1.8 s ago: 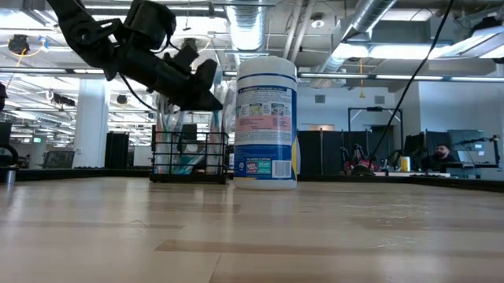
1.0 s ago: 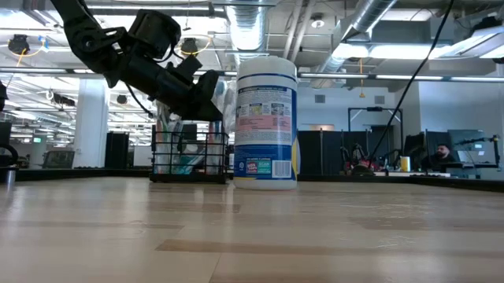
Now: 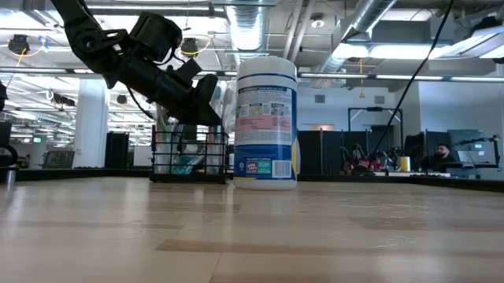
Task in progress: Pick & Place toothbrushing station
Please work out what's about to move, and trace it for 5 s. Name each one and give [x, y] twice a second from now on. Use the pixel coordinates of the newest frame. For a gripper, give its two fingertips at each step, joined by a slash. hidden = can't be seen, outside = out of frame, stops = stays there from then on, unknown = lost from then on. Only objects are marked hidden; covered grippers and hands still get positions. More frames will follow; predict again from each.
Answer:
robot's left gripper: [218, 124]/[220, 124] [218, 120]/[223, 118] [219, 97]/[225, 93] [220, 87]/[225, 83] [218, 68]/[222, 62] [222, 40]/[225, 33] [221, 26]/[222, 15] [221, 26]/[222, 16] [221, 27]/[222, 16] [221, 27]/[222, 17] [220, 31]/[220, 21]
robot's right gripper: outside outside outside outside outside [336, 34]/[334, 50] outside/[502, 100] outside outside outside outside

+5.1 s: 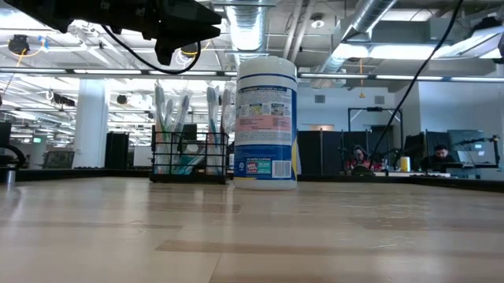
small teal mouthwash bottle: hidden hidden hidden [502, 204] [502, 204] [502, 205] [501, 204] [499, 200] [452, 153] [334, 33] [290, 0]
robot's left gripper: [220, 31]/[220, 21] [219, 31]/[220, 21] [219, 31]/[220, 21] [219, 31]/[220, 21] [219, 31]/[220, 21] [219, 33]/[220, 23] [216, 40]/[218, 31] [216, 40]/[218, 31] [217, 40]/[218, 31] [219, 21]/[218, 9] outside
robot's right gripper: outside outside outside outside outside outside outside outside [486, 179]/[477, 173] [335, 51]/[339, 55] outside

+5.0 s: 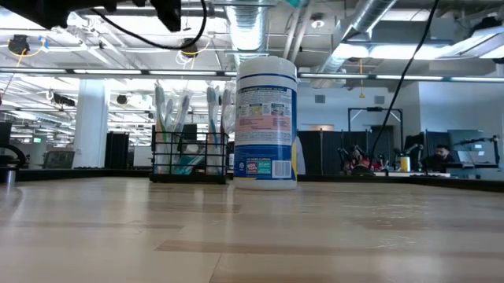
small teal mouthwash bottle: [290, 0] hidden hidden hidden hidden hidden hidden hidden hidden [206, 43] [197, 67]
robot's left gripper: outside outside outside outside outside outside outside outside outside [212, 15]/[213, 8] [198, 50]/[203, 46]
robot's right gripper: outside outside outside outside outside outside outside outside outside/[270, 0] outside/[295, 3] [309, 24]/[315, 29]

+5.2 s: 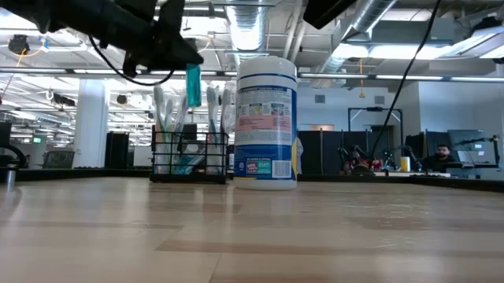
small teal mouthwash bottle: [193, 77] [192, 88] [192, 103] [191, 113] [190, 118] [190, 128] [190, 131] [190, 132] [192, 134] stops
robot's left gripper: [197, 62]/[202, 58] [194, 78]/[199, 75] [193, 87]/[199, 85] [192, 98]/[199, 97] [191, 101]/[198, 100] [191, 116]/[198, 115] [190, 118]/[198, 117] [191, 117]/[198, 116] [193, 117]/[201, 116] [194, 127]/[201, 126] [195, 118]/[203, 117]

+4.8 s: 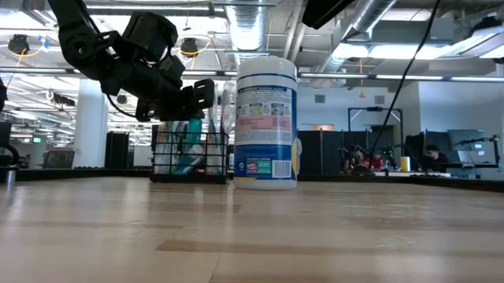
small teal mouthwash bottle: [194, 134] [198, 131] [198, 133] [196, 140] [194, 145] stops
robot's left gripper: [195, 120]/[203, 119] [199, 116]/[206, 114] [199, 116]/[206, 115] [198, 117]/[207, 115] [198, 107]/[208, 105] [202, 68]/[211, 63] [203, 42]/[209, 36] [180, 41]/[180, 32] [171, 34]/[169, 23] [172, 33]/[169, 23] [182, 50]/[180, 41]
robot's right gripper: [306, 26]/[312, 29] [306, 27]/[312, 29] [307, 27]/[313, 30] [306, 29]/[312, 31] [308, 48]/[314, 47] [297, 40]/[306, 40] [308, 4]/[315, 5] outside outside outside outside

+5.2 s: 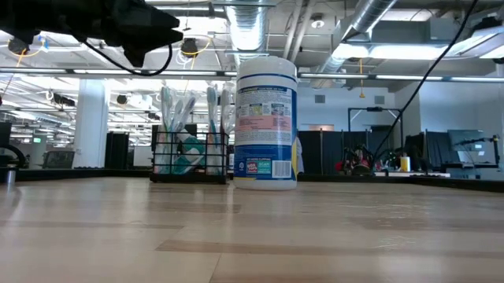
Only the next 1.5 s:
robot's left gripper: [183, 38]/[180, 28] [181, 36]/[176, 26] [140, 24]/[130, 11] [139, 28]/[129, 15]

